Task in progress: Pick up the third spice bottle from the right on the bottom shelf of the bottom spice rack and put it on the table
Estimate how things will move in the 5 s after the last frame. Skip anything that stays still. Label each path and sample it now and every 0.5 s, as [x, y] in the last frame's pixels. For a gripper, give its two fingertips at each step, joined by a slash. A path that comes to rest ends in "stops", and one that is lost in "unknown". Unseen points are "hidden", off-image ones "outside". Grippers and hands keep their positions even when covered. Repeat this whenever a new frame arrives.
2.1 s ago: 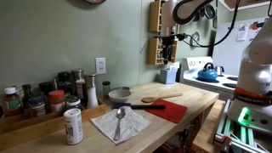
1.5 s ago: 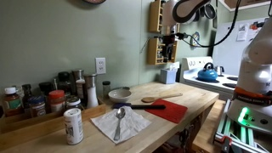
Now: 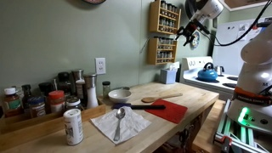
gripper: [184, 46]/[176, 41] [182, 49]/[174, 44] [178, 55]/[171, 49] [177, 57]/[171, 50] [177, 57]/[171, 50] [173, 56]/[169, 49] [172, 59]/[168, 51] [170, 60]/[167, 52] stops

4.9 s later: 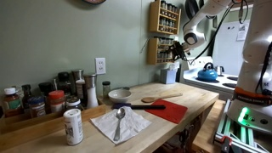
gripper: [169, 60]/[166, 52] [171, 60]/[167, 52] [172, 60]/[167, 52] [174, 60]/[169, 53] [176, 62]/[170, 55] [176, 59]/[169, 53] [175, 54]/[169, 50] [176, 54]/[169, 51] [175, 53]/[169, 51] [173, 53]/[168, 52] [171, 55]/[167, 54]

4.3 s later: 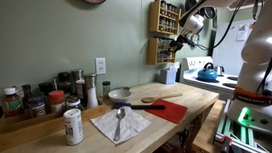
glass spice bottle with black cap: [165, 57] [165, 56] [165, 56] [165, 56] [167, 53] [171, 51] [170, 53] [166, 57] [161, 61] [155, 64] [150, 68]
gripper: [174, 53]/[169, 51] [172, 54]/[167, 53] [169, 55]/[166, 54] [167, 55]/[165, 55] [169, 53]/[167, 52] [173, 49]/[172, 48] [177, 52]/[175, 51] [170, 53]/[169, 52] [161, 58]/[161, 59] [154, 63]/[152, 64] [151, 65]/[150, 66]

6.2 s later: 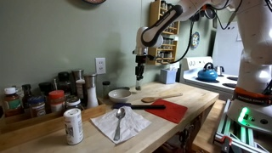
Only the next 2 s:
gripper: [140, 79]/[139, 81] [139, 83]/[137, 84] [140, 78]/[136, 80] [151, 72]/[147, 72] [165, 55]/[159, 56]

